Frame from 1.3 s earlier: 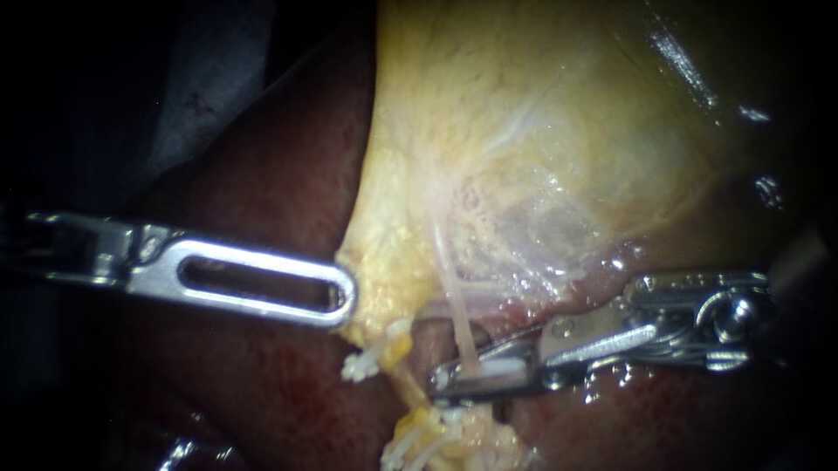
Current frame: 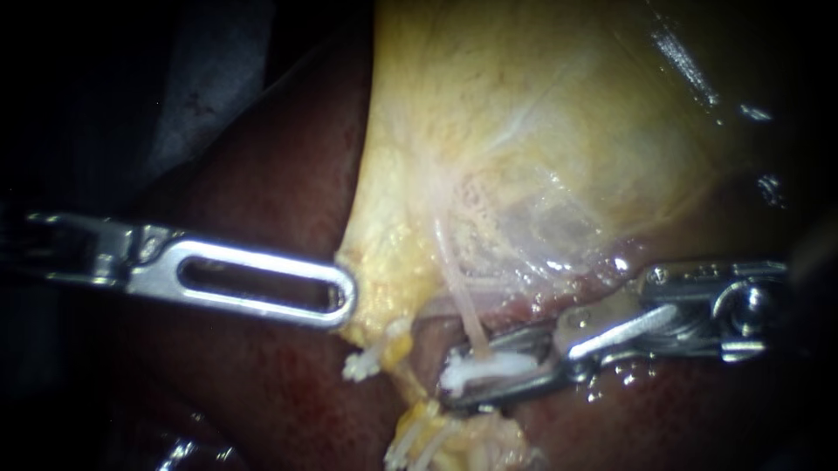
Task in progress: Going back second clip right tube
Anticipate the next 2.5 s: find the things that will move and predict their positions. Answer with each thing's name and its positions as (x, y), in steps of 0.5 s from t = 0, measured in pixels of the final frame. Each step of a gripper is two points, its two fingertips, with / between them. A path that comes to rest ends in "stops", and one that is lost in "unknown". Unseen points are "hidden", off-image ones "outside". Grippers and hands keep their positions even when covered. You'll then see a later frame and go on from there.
left gripper: (356, 297)/(352, 302) (356, 297)/(352, 302) (356, 297)/(352, 302) (355, 292)/(351, 297) (355, 287)/(351, 293) (398, 300)/(393, 306)
right gripper: (448, 356)/(444, 403) (466, 334)/(469, 396) (484, 313)/(494, 390) (543, 235)/(551, 327) (580, 205)/(589, 302) (580, 209)/(589, 309)

